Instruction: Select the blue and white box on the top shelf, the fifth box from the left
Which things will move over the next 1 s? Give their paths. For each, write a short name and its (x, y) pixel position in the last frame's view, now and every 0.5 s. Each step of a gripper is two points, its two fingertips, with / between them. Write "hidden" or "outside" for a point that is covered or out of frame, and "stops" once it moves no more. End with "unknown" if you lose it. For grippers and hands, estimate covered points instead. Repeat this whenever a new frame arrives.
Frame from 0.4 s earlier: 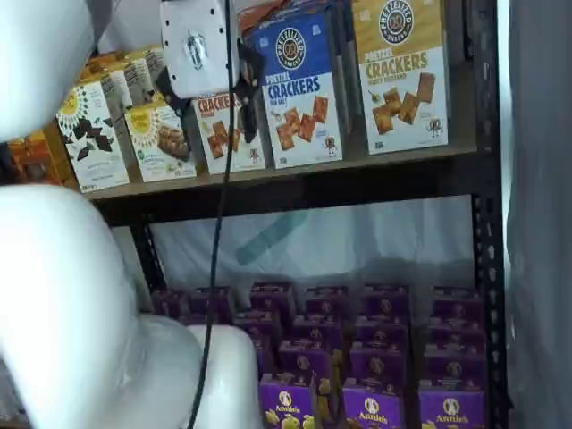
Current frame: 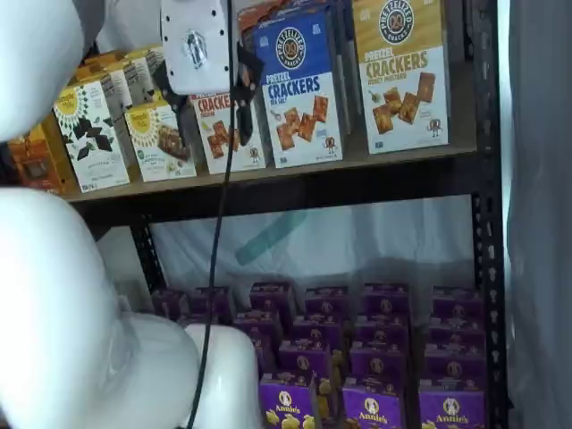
robot gripper: (186, 148)/(244, 145) (202, 133)/(256, 129) (218, 101)/(273, 91)

